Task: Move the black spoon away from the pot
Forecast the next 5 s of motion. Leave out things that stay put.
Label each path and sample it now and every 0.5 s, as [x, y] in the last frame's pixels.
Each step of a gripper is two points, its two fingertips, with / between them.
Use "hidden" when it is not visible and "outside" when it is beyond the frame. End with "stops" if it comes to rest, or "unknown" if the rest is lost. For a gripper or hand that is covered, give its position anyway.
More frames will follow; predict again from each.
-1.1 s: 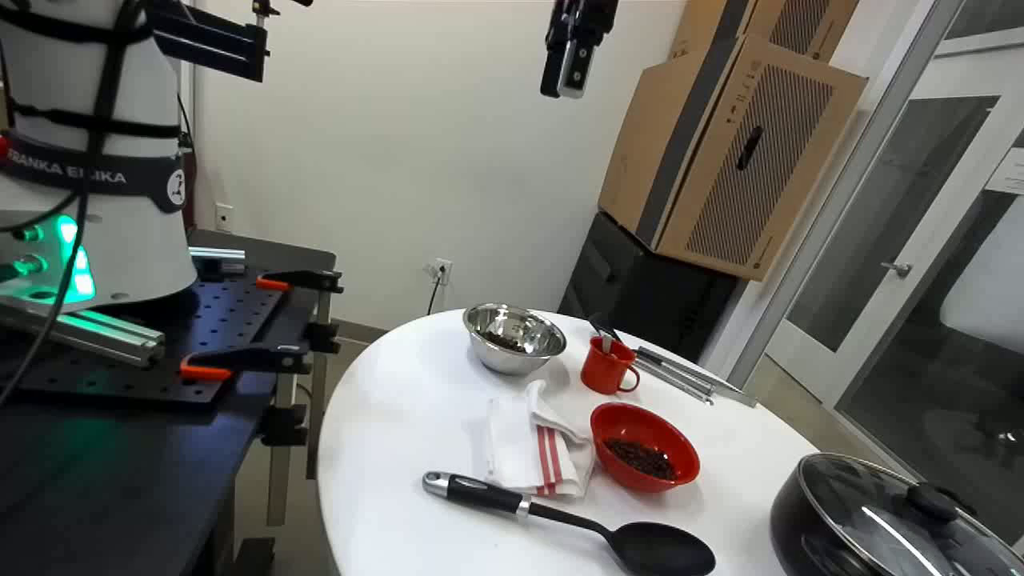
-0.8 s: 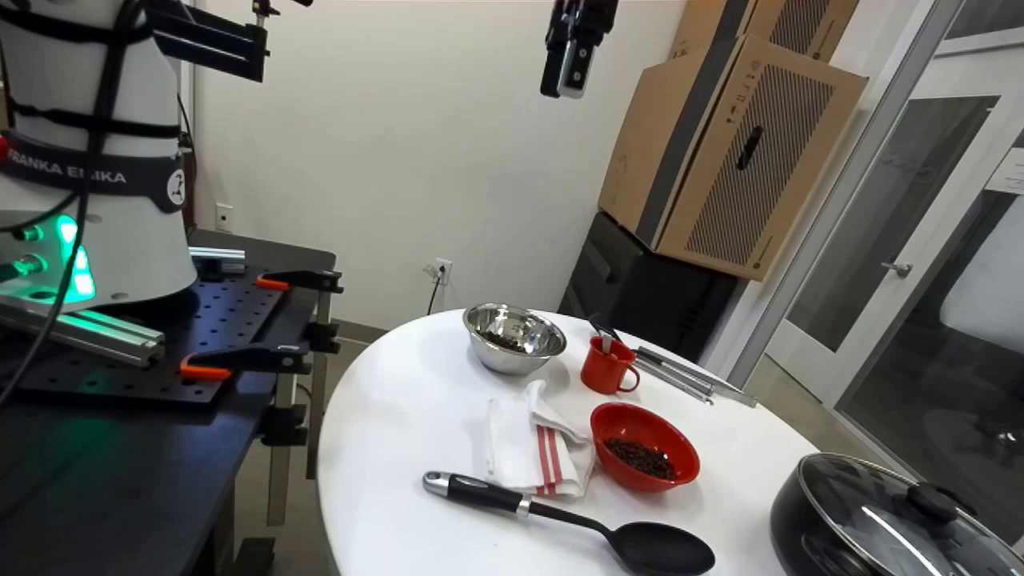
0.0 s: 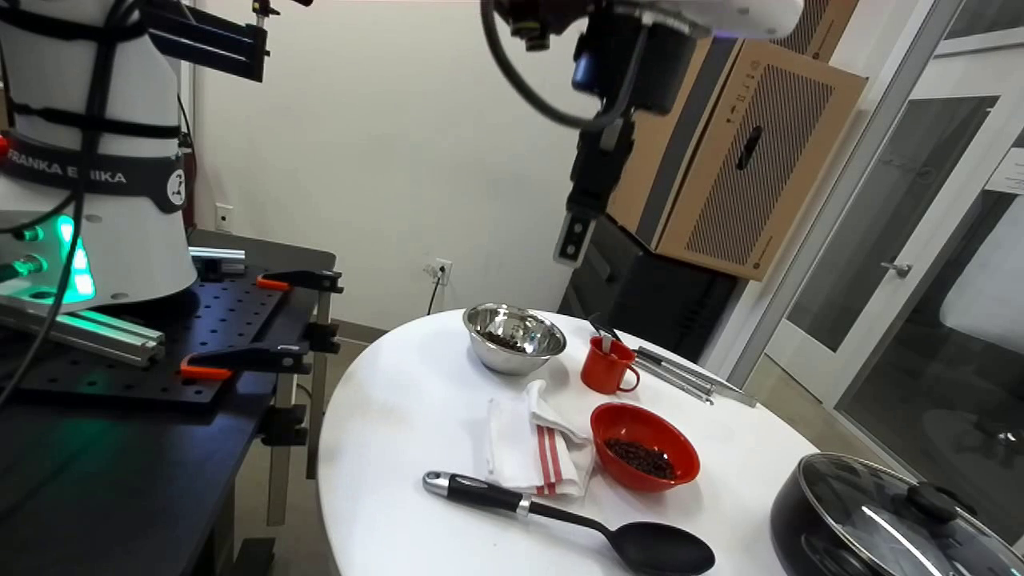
black serving spoon: [570, 522] [570, 522] [570, 522] [570, 522] [570, 522] [570, 522] [570, 522] [573, 528] [572, 522] [597, 521] [609, 474]
gripper: [568, 265]/[574, 238] [512, 415]/[528, 371] [531, 446]/[544, 401] [464, 469]/[478, 421] [433, 517]/[443, 463] [449, 521]/[453, 468] [459, 526]/[461, 474] [453, 529]/[459, 486] [456, 521]/[459, 503] [464, 525]/[469, 506] [511, 491]/[511, 472]

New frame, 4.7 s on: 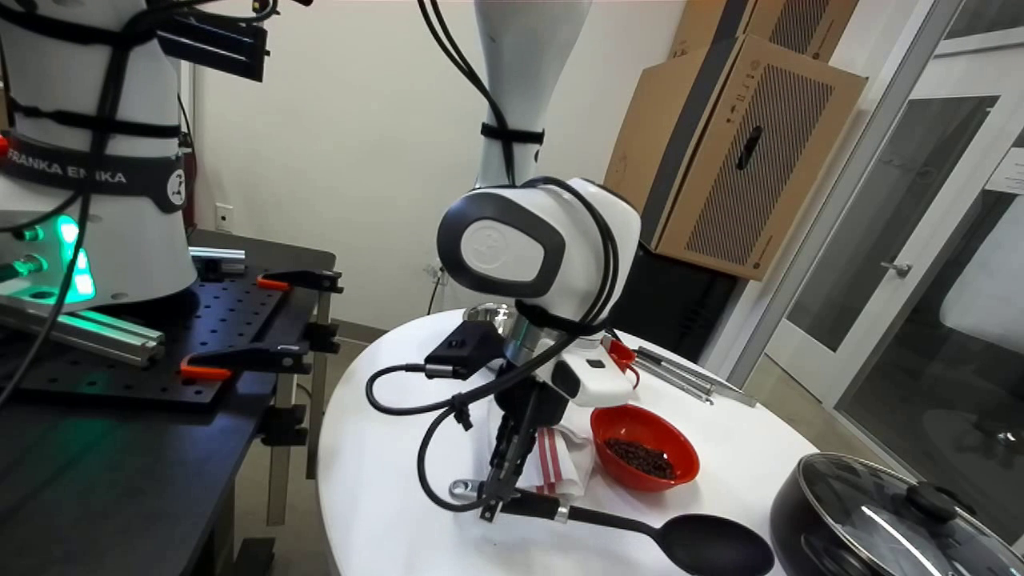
black serving spoon: [613, 522] [605, 432] [577, 403] [547, 379] [515, 368] [481, 367] [450, 366] [447, 376] [444, 402] [422, 431] [421, 433]
gripper: [485, 519]/[490, 500] [513, 461]/[508, 444] [499, 419]/[486, 406] [496, 415]/[480, 401] [484, 412]/[462, 402] [483, 413]/[457, 407] [458, 414]/[432, 413] [500, 421]/[475, 423] [463, 450]/[436, 449] [429, 487]/[395, 483] [457, 482]/[386, 472]

